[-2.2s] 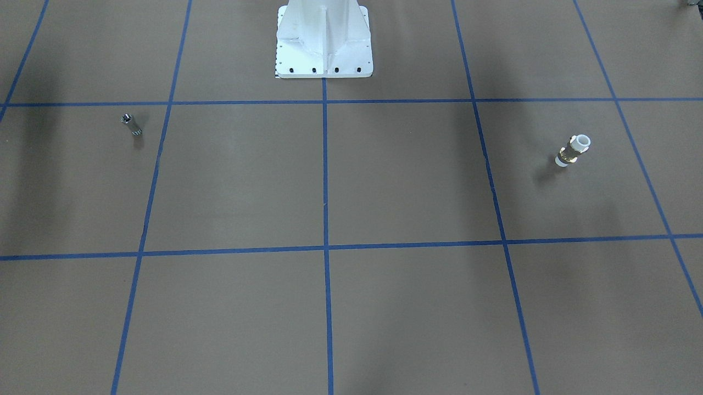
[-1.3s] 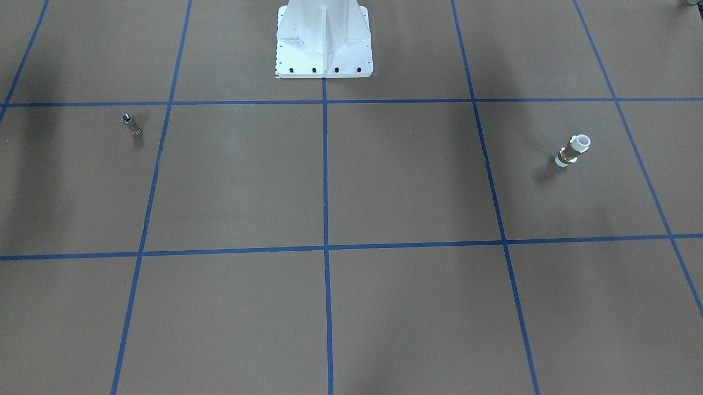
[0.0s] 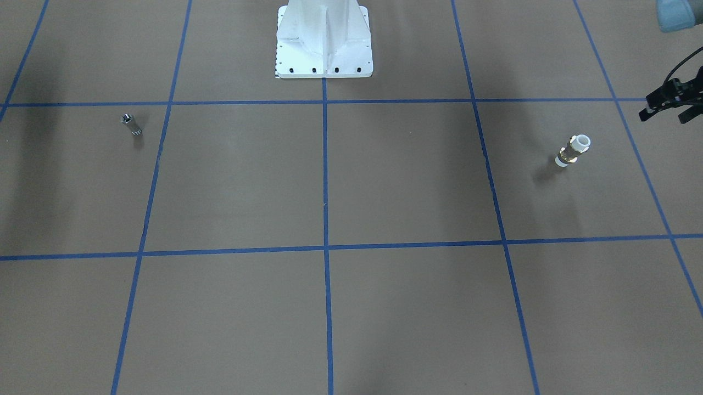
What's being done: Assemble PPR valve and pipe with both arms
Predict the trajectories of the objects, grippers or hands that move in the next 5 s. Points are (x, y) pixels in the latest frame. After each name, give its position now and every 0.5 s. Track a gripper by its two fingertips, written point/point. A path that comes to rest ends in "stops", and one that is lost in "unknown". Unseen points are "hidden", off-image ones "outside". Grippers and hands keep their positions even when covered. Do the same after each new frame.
white and brass PPR valve: (572, 150) (572, 150) (572, 150) (572, 150) (572, 150) (572, 150) (536, 149) (498, 148) (420, 155) (374, 169) (333, 184)
robot's left gripper: (680, 119)/(643, 117) (632, 132)/(596, 133) (609, 137)/(573, 138) (603, 140)/(568, 140) (602, 140)/(569, 141) (593, 142)/(573, 142) (579, 139)/(565, 139) (528, 138)/(513, 139) (432, 143)/(416, 145) (367, 167)/(351, 170) (341, 174)/(325, 177)

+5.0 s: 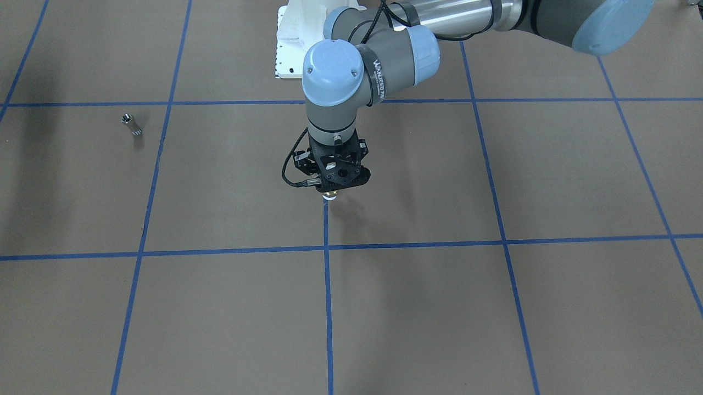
robot's left gripper: (340, 174)/(324, 177) (335, 175)/(319, 178) (334, 174)/(319, 177) (334, 174)/(319, 177) (334, 174)/(319, 177) (343, 171)/(310, 177) (368, 148)/(328, 152) (425, 129)/(385, 129) (448, 134)/(408, 134) stops
robot's right gripper: outside outside outside outside outside outside outside (48, 142)/(5, 147) (108, 132)/(69, 137) (142, 125)/(105, 130) (152, 124)/(119, 127)

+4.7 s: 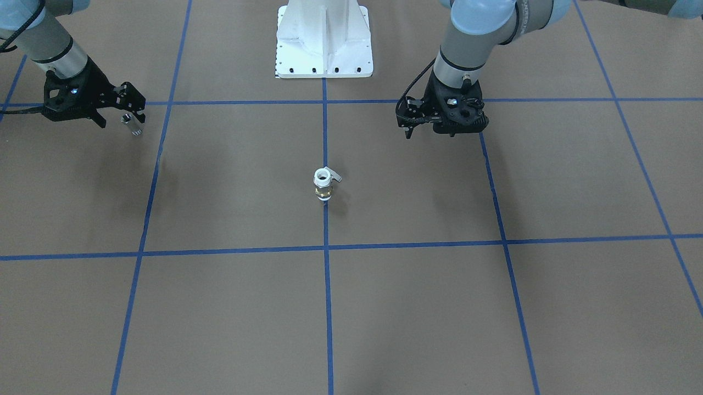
small metal pipe fitting: (132, 125) (132, 125) (132, 125) (132, 125) (132, 125) (132, 125) (137, 126) (165, 142) (216, 153) (274, 163) (319, 171)
robot's left gripper: (450, 134)/(410, 136) (451, 136)/(411, 137) (451, 136)/(411, 138) (451, 136)/(412, 138) (450, 137)/(411, 139) (448, 137)/(409, 140) (448, 136)/(408, 139) (459, 137)/(419, 136) (488, 144)/(448, 142) (524, 148)/(485, 144) (532, 148)/(493, 144)
robot's right gripper: (150, 123)/(114, 127) (152, 125)/(120, 128) (151, 126)/(122, 128) (151, 125)/(125, 128) (152, 125)/(128, 127) (145, 126)/(134, 126) (146, 125)/(136, 126) (166, 141)/(155, 141) (235, 157)/(223, 155) (301, 172)/(291, 168) (325, 176)/(314, 172)

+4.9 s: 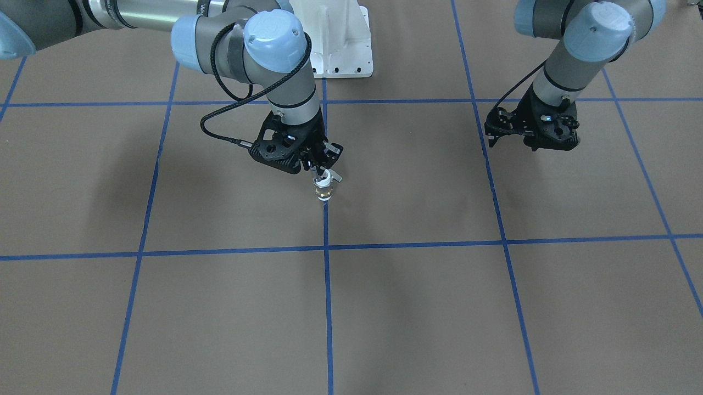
robot's right gripper: (324, 175)/(313, 172) (327, 174)/(316, 170) (328, 173)/(317, 169) (328, 172)/(318, 168) (329, 171)/(318, 168) (329, 171)/(319, 167) (329, 171)/(319, 168) (329, 173)/(318, 169) (328, 173)/(318, 169) (334, 175)/(312, 167) (340, 174)/(303, 161)

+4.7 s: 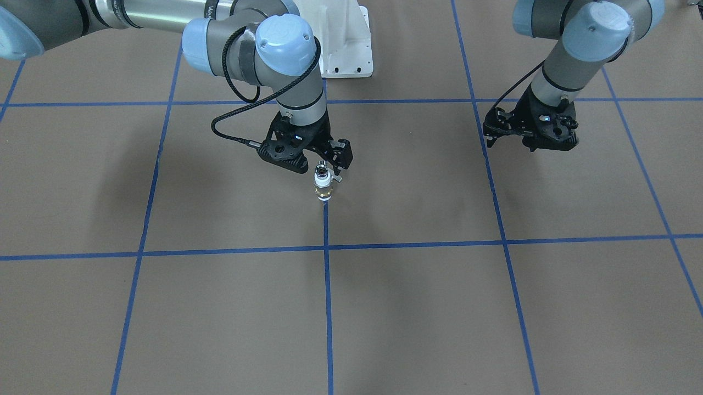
robot's left gripper: (531, 148)/(491, 144) (531, 147)/(492, 144) (549, 147)/(509, 143) (623, 141)/(580, 134) (685, 123)/(641, 118) outside/(691, 108) outside/(694, 105) outside/(695, 103) outside/(701, 103) outside outside
robot's right gripper: (340, 176)/(305, 163) (327, 170)/(290, 157) (248, 154)/(210, 146) (142, 156)/(100, 151) (16, 145)/outside outside outside outside outside outside outside

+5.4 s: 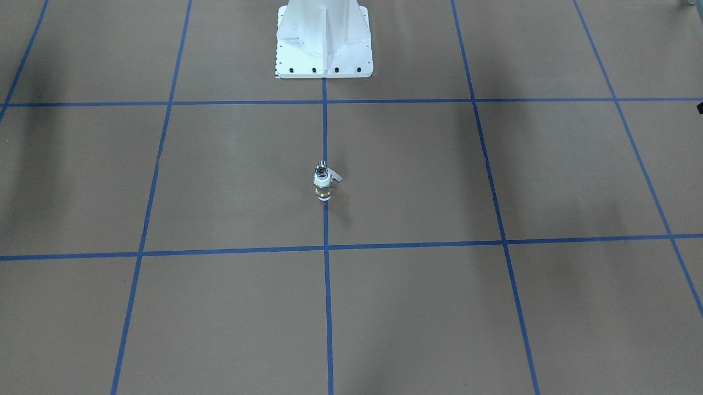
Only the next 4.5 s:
robot's left gripper: outside/(702, 109) outside outside outside outside outside outside outside outside outside

